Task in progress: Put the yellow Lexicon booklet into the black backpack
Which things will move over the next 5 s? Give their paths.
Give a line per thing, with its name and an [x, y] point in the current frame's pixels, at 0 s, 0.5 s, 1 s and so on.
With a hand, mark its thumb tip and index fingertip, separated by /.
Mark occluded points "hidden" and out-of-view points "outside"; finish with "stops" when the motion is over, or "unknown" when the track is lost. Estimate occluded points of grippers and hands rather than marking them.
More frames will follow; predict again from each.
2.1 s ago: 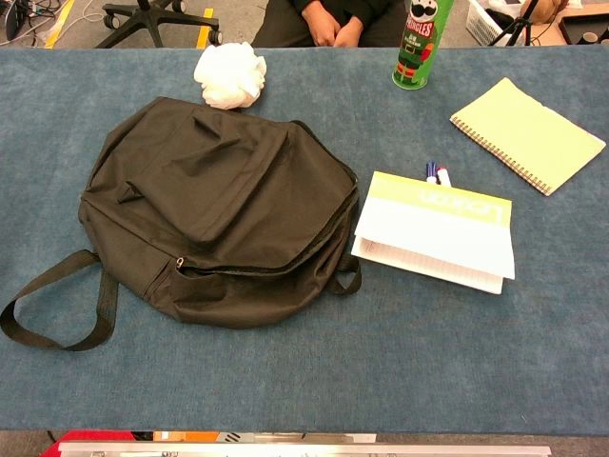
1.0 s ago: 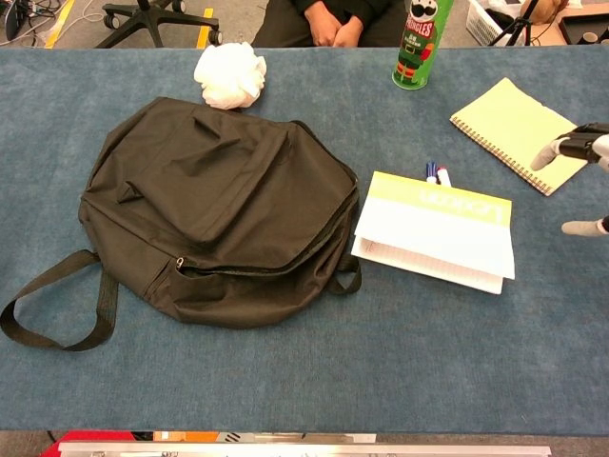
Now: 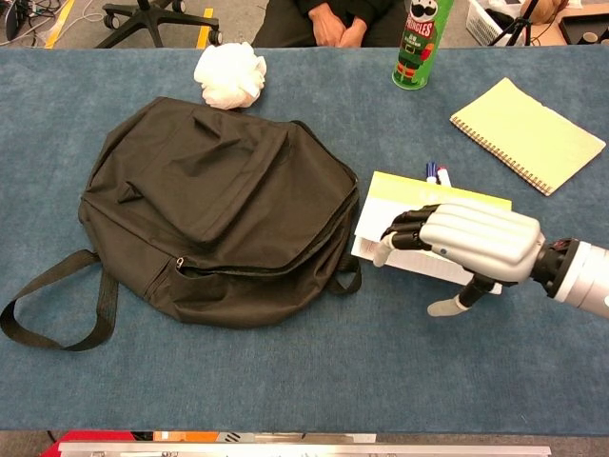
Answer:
yellow and white Lexicon booklet: [434, 231] [440, 232] [449, 230] [453, 228] [453, 228] [453, 228] [453, 228] [446, 228] [430, 226] stops
right robot hand: [430, 310]/[378, 263] [408, 315]/[355, 274] [401, 280]/[357, 236] [425, 249]/[383, 200] [467, 234]/[421, 181] [511, 237]/[464, 190] [510, 231]/[461, 185] [504, 232]/[450, 185] [492, 240]/[435, 195] [499, 224]/[445, 177] [482, 208]/[429, 164]

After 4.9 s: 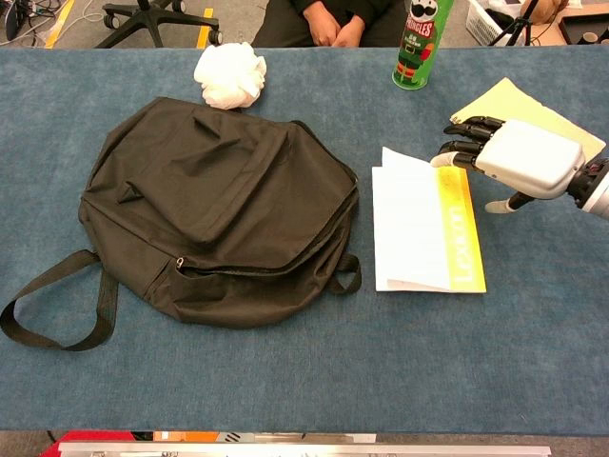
yellow and white Lexicon booklet: [426, 226] [423, 225] [413, 223] [403, 223] [399, 221] [408, 190] [425, 127] [459, 53] [491, 13] stops
left robot hand: outside outside outside outside outside outside [0, 217]/[7, 138] [32, 230]/[83, 157] [127, 252]/[192, 193] [204, 270]/[276, 211] [247, 276]/[319, 217]
right robot hand: [487, 208]/[433, 163] [466, 200]/[416, 163] [452, 185]/[406, 157] [439, 184]/[406, 167] [436, 183]/[422, 176] [458, 159]/[445, 149] [488, 105]/[483, 94] [535, 43]/[533, 30] [569, 5]/[567, 0] stops

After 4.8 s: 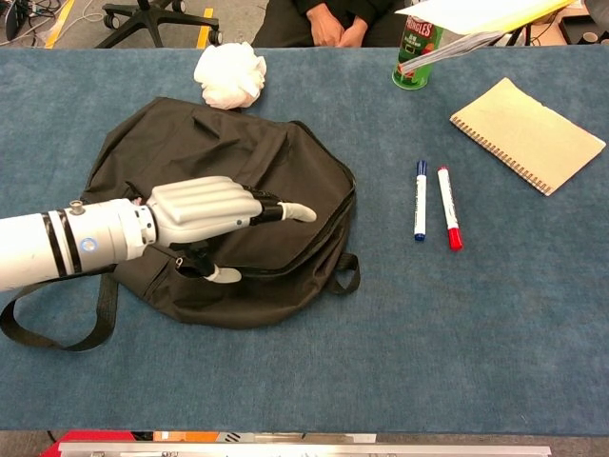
yellow and white Lexicon booklet: [490, 13] [496, 10] [501, 6] [508, 2] [516, 0] [513, 1] [483, 38] [430, 121] [363, 178] [311, 190] [273, 188]
black backpack: [219, 212] [219, 212] [219, 212] [220, 213] [221, 213] [219, 213] [219, 210] [219, 204] [219, 198] [219, 194] [219, 190]
left robot hand: [239, 276]/[314, 217] [259, 277]/[326, 216] [272, 276]/[329, 217] [280, 275]/[327, 225] [294, 262]/[324, 231] [292, 211]/[296, 197] [270, 152]/[265, 132] [249, 114]/[242, 90] [237, 95]/[228, 71] [222, 85]/[212, 61] [211, 75]/[202, 51]
right robot hand: [569, 5]/[567, 0] outside outside outside outside outside outside [518, 109]/[512, 89] [451, 156]/[439, 137] [390, 164]/[379, 150] [343, 158]/[333, 148]

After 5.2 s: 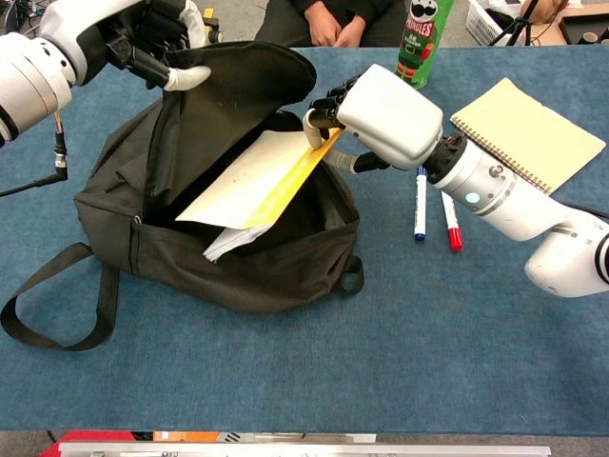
yellow and white Lexicon booklet: [261, 186] [241, 175] [219, 171] [211, 173] [218, 190] [232, 189] [224, 181] [223, 185] [229, 200] [238, 200] [239, 200]
black backpack: [219, 189] [219, 186] [218, 183] [217, 182] [216, 183] [216, 185] [216, 186] [216, 186] [215, 188] [216, 197] [219, 212]
left robot hand: [208, 71]/[199, 48] [204, 65]/[195, 41] [202, 58]/[192, 33] [199, 55]/[189, 30] [197, 58]/[187, 32] [194, 65]/[184, 38] [193, 68]/[184, 41] [188, 69]/[180, 41] [184, 72]/[179, 42] [191, 98]/[197, 60] [204, 146]/[238, 85]
right robot hand: [325, 155]/[317, 147] [300, 144]/[294, 136] [275, 136]/[269, 129] [266, 140]/[260, 133] [276, 171]/[269, 165] [290, 179]/[284, 174] [283, 178]/[278, 170] [283, 181]/[270, 165] [292, 192]/[240, 136] [333, 194]/[274, 107] [435, 170]/[383, 72]

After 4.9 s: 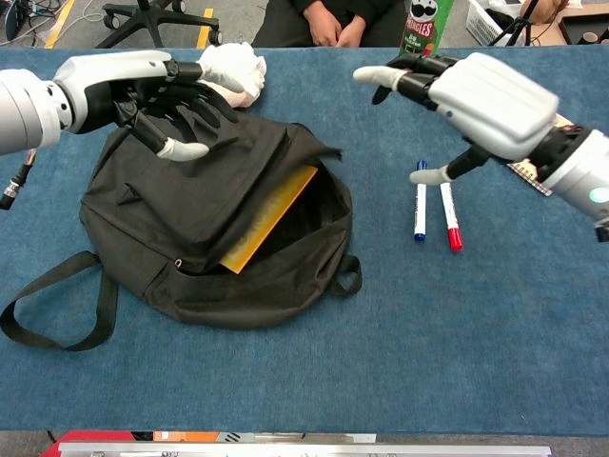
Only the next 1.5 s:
left robot hand: [207, 149]/[241, 89] [171, 129]/[203, 67] [75, 99]/[92, 52] outside
right robot hand: [412, 177]/[356, 74] [505, 150]/[466, 65] outside outside

